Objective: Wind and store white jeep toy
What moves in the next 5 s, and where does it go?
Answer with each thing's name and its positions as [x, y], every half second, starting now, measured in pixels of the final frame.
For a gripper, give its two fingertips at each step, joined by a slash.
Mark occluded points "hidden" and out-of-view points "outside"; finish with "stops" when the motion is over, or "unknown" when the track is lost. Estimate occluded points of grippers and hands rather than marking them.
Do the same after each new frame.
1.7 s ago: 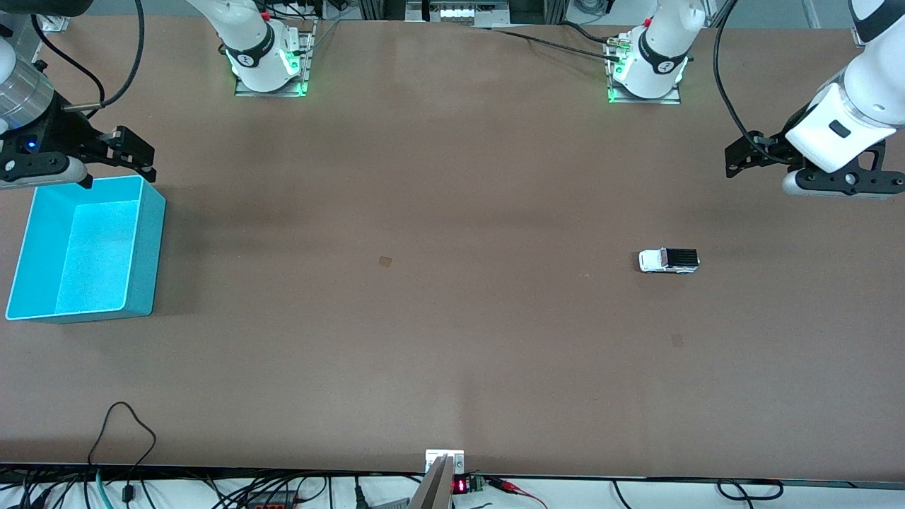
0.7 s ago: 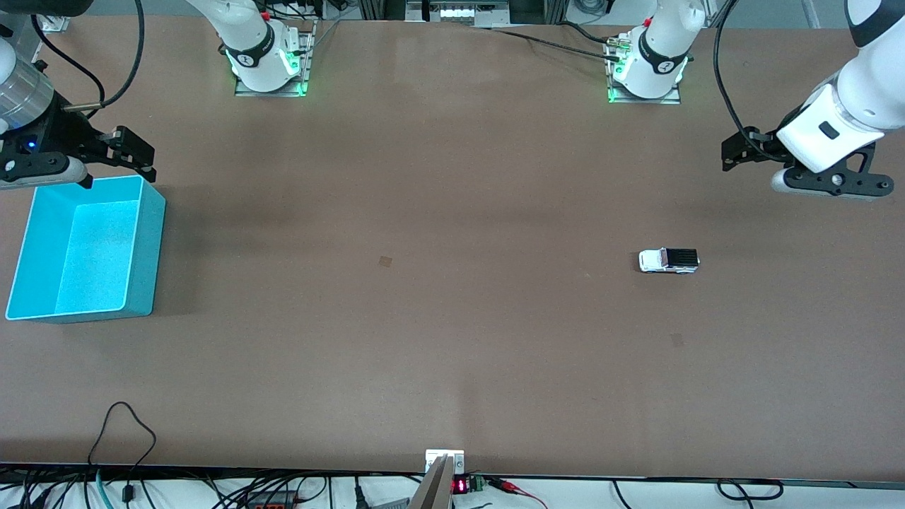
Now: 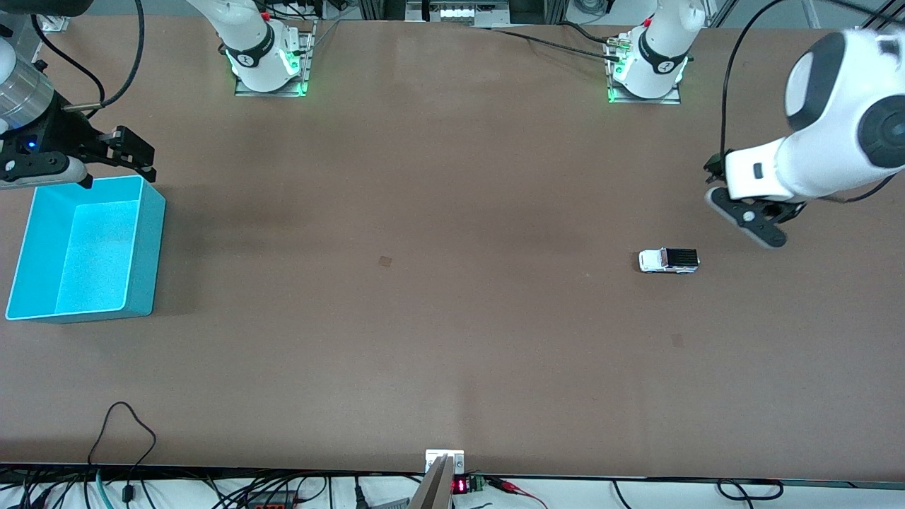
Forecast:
white jeep toy: [669, 260] [669, 260] [669, 260] [669, 260] [671, 263] [685, 263] [704, 263] [730, 262] [742, 261] [689, 258] [619, 255]
robot's left gripper: [712, 179]/[752, 208] [685, 209]/[708, 244] [673, 232]/[681, 268] [675, 243]/[680, 277] [674, 252]/[676, 269] [674, 252]/[676, 269] [721, 251]/[724, 268] [757, 251]/[760, 269] [755, 248]/[758, 273] [761, 245]/[765, 281] [770, 235]/[776, 275]

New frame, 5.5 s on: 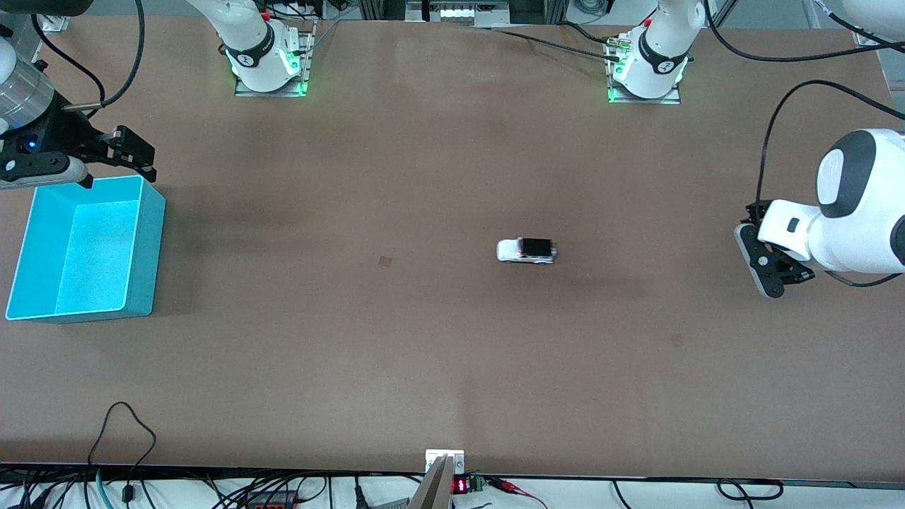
white jeep toy: [526, 250] [426, 246] [329, 241] [256, 238] [227, 236] stops
robot's left gripper: [746, 221]/[765, 262] [723, 216]/[761, 248] [734, 199]/[790, 210] [747, 189]/[805, 194] [741, 185]/[798, 190] stops
robot's right gripper: [94, 184]/[152, 178] [94, 183]/[152, 178] [94, 183]/[152, 177] [94, 183]/[152, 177] [94, 183]/[153, 177] [111, 193]/[166, 187] [148, 209]/[194, 193] [176, 220]/[211, 193] [194, 242]/[215, 208] [211, 250]/[225, 216] [216, 254]/[228, 222]

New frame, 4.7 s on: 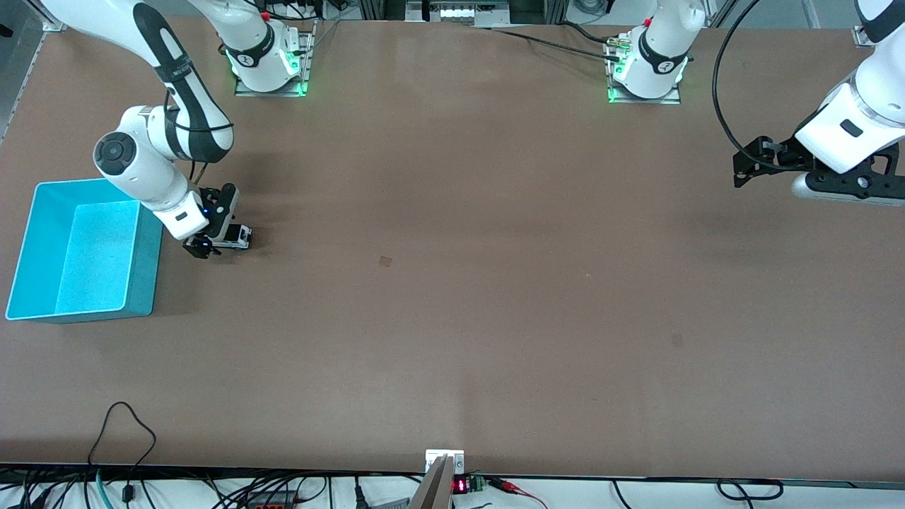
white jeep toy: [223, 236] [223, 237] [222, 239] [200, 252] [148, 257] [125, 249] [109, 238] [101, 232] [114, 235] stops
robot's right gripper: [216, 252]/[228, 219] [220, 250]/[228, 226] [222, 248]/[228, 230] [193, 265]/[203, 247] [139, 268]/[156, 250] [93, 253]/[117, 242] [80, 236]/[102, 232] [95, 236]/[115, 233] [102, 238]/[121, 236] [72, 239]/[111, 233] [36, 248]/[85, 234]

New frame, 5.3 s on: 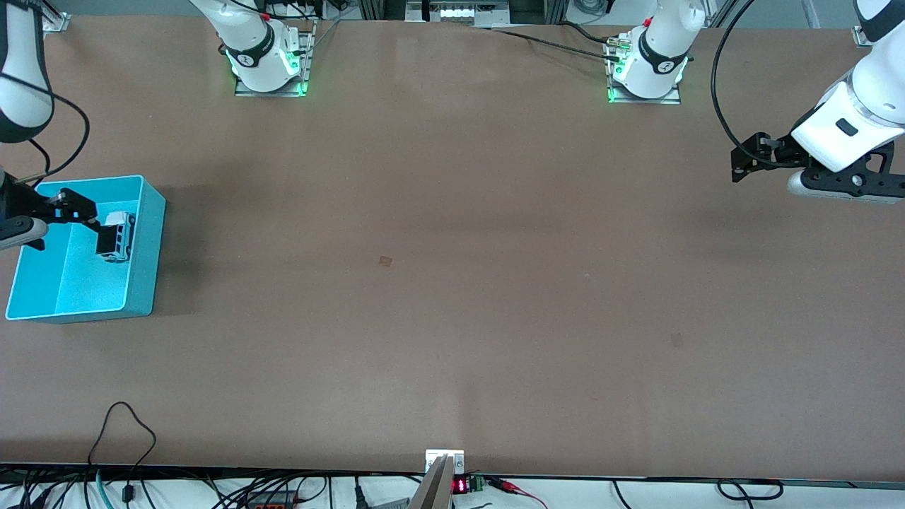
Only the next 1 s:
robot's right gripper: [47, 245]/[98, 228] [82, 228]/[135, 216] [97, 180]/[154, 176]

